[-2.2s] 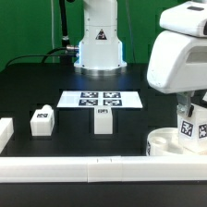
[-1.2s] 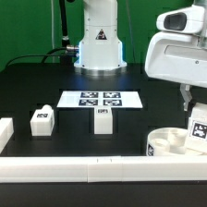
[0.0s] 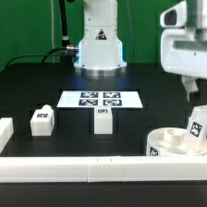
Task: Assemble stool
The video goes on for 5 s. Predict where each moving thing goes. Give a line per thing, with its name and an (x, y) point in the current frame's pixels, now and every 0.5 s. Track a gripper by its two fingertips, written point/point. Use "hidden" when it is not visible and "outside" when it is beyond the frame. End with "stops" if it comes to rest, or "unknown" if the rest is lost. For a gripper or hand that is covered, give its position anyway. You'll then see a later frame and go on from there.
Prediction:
gripper: (198, 103)/outside (195, 101)/outside (188, 100)/outside (196, 100)/outside (205, 103)/outside outside/(205, 95) outside/(200, 97) outside/(195, 107) outside/(197, 113) (204, 121)/(199, 113) (199, 121)/(203, 114)

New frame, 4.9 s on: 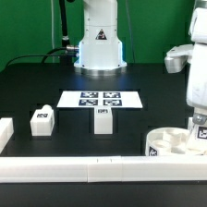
round white stool seat: (177, 147) (177, 146) (176, 144) stops
white stool leg: (202, 131) (199, 132) (194, 132) (191, 132) stops
gripper: (200, 121)/(202, 113) (195, 119)/(205, 114) (186, 118)/(205, 116) (179, 116)/(201, 118) (168, 98)/outside (162, 80)/(204, 81) (123, 80)/(160, 80) (118, 83)/(155, 82) (91, 95)/(126, 94) (86, 100)/(120, 98) (82, 111)/(116, 107)

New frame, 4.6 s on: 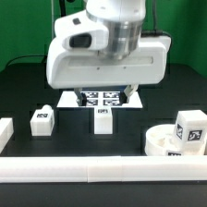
white stool leg: (103, 119) (103, 119) (103, 119) (103, 119) (103, 119) (102, 119) (101, 117) (103, 110) (106, 104) (104, 109) (107, 113)
gripper: (85, 105)/(119, 102) (82, 111)/(116, 108) (82, 110)/(116, 109) (84, 109)/(117, 108) (85, 120)/(118, 119) (85, 122)/(115, 121) (92, 120)/(109, 119) (94, 105)/(112, 104) (94, 106)/(113, 105) (93, 109)/(112, 108) (92, 109)/(111, 109)

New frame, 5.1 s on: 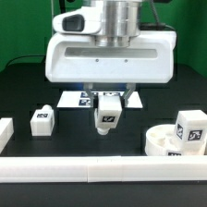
white stool leg: (108, 114) (117, 104) (130, 100) (147, 96) (153, 97) (167, 101) (166, 104) (161, 108) (161, 112) (161, 117) (159, 117)
gripper: (96, 107)/(117, 107) (106, 96)/(127, 95) (122, 87)/(144, 86) (133, 86)/(155, 85) (141, 85)/(164, 84) (156, 89)/(177, 88) (159, 91)/(179, 90) (150, 98)/(171, 97) (151, 102)/(172, 101) (152, 108)/(172, 107) (147, 108)/(178, 107)

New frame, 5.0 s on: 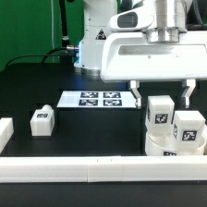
round white stool seat: (175, 143) (175, 143) (175, 143) (175, 143) (174, 144) (175, 144) (177, 145) (177, 145) (178, 147) stops
white stool leg: (187, 132) (187, 132) (187, 132) (187, 132) (187, 132) (186, 133) (182, 134) (178, 135) (167, 133) (164, 132) (163, 132)
white stool leg: (159, 117) (159, 117) (159, 117) (159, 117) (158, 117) (158, 117) (159, 117) (158, 116) (163, 114) stops
gripper: (147, 108)/(178, 107) (141, 99)/(180, 98) (139, 90)/(179, 88) (136, 98)/(175, 95) (139, 107)/(178, 104) (148, 106)/(168, 105) (152, 104)/(172, 107) (153, 103)/(170, 108) (162, 100)/(170, 107) (167, 98)/(174, 108) (168, 90)/(181, 100)

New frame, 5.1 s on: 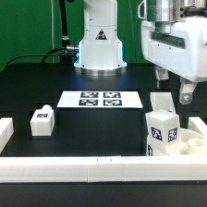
gripper: (166, 90)/(183, 100) (154, 85)/(190, 90) (150, 83)/(191, 81) (152, 85)/(185, 79) (158, 86)/(176, 77) (165, 90)/(172, 79) (164, 95)/(171, 83) (161, 104)/(168, 92) (162, 103)/(166, 96) (158, 101)/(169, 97) (157, 100)/(173, 98)

